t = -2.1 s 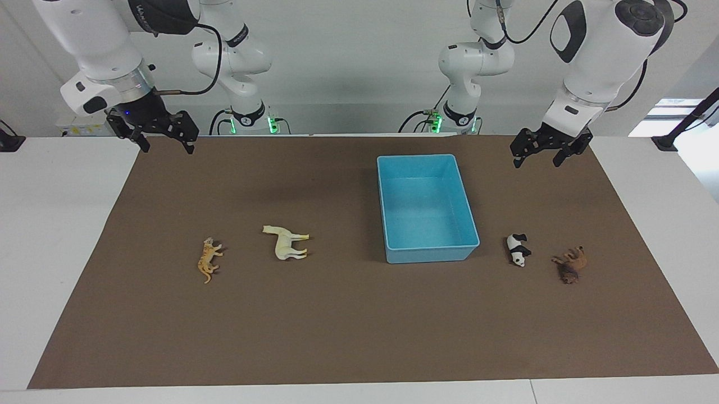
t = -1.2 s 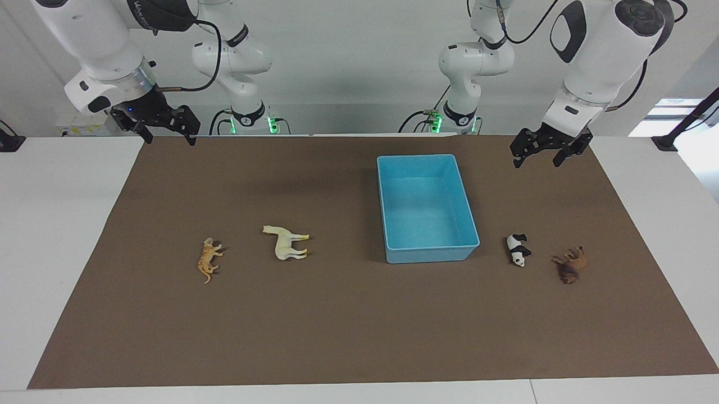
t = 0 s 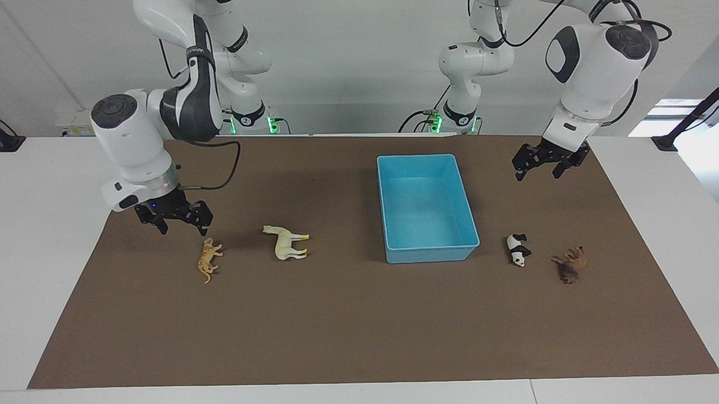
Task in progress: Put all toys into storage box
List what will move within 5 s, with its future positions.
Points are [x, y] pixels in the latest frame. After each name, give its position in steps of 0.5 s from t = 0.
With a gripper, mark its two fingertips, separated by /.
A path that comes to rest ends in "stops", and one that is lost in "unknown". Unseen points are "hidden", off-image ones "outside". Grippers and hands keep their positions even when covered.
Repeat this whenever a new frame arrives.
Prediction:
orange toy tiger: [209, 259] [209, 259] [209, 259] [209, 259] [209, 260] [207, 263] [207, 264] [203, 259] [218, 237] [270, 207] [376, 167]
black and white toy panda: [518, 249] [518, 249] [518, 249] [518, 249] [519, 249] [524, 247] [524, 241] [481, 213] [429, 201] [408, 196] [401, 201]
robot's left gripper: [521, 178]/[555, 175] [511, 221]/[541, 217] [509, 240]/[537, 236] [507, 247]/[534, 243] [506, 250]/[532, 246] [511, 252]/[520, 251] [519, 244]/[528, 243] [465, 212]/[474, 209] [427, 198]/[448, 188] [495, 205]/[527, 197] [557, 236]/[590, 230]
robot's right gripper: [166, 231]/[203, 233] [183, 256]/[218, 257] [191, 258]/[224, 258] [193, 262]/[225, 263] [194, 263]/[225, 263] [200, 264]/[219, 265] [201, 266]/[220, 266] [194, 263]/[214, 263] [207, 238]/[229, 237] [262, 208]/[284, 208] [371, 168]/[392, 166]

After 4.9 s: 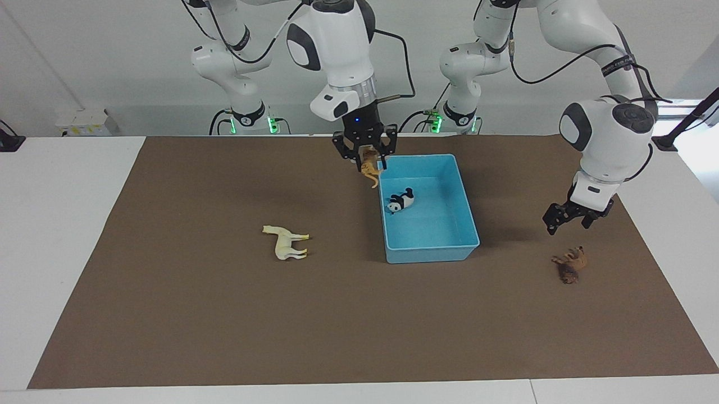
orange toy tiger: [370, 166] [416, 172] [414, 203] [418, 223] stops
cream toy horse: [286, 242] [286, 242] [286, 242] [286, 242] [286, 242] [286, 242] [286, 242] [286, 243] [284, 244] [284, 245] [348, 206]
brown toy lion: [571, 265] [571, 265] [571, 265] [571, 265] [571, 264] [562, 241] [502, 205] [454, 197] [441, 206] stops
robot's left gripper: [554, 232]/[586, 226] [563, 255]/[598, 252] [557, 269]/[591, 268] [556, 271]/[589, 269] [563, 272]/[579, 271] [563, 262]/[579, 259] [509, 210]/[523, 204] [420, 208]/[431, 201] [434, 209]/[458, 194] [499, 177]/[532, 173] [515, 167]/[549, 165]
robot's right gripper: [361, 171]/[382, 169] [410, 176]/[430, 173] [405, 197]/[429, 195] [371, 197]/[405, 200] [291, 234]/[326, 237] [264, 241]/[296, 240] [268, 242]/[299, 239] [268, 244]/[299, 241] [273, 248]/[289, 246] [274, 249]/[288, 247] [329, 211]/[345, 210]

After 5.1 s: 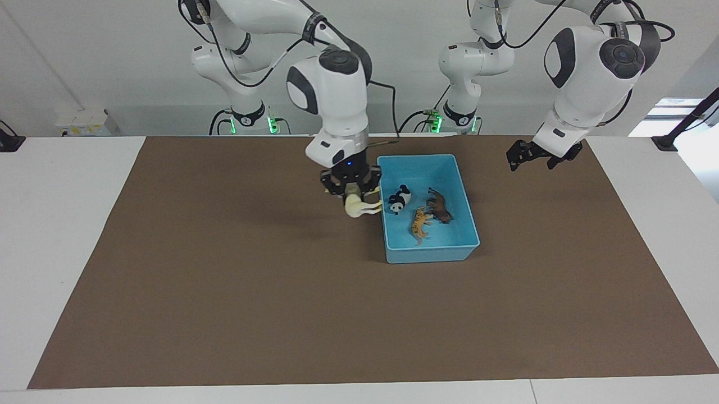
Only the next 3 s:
cream toy horse: [357, 201] [418, 189] [416, 199] stops
robot's right gripper: [347, 204]/[362, 203] [411, 191]/[425, 188] [401, 190]/[428, 189] [319, 195]/[356, 195] [195, 214]/[237, 210] [171, 166]/[214, 166] [156, 145]/[198, 144]

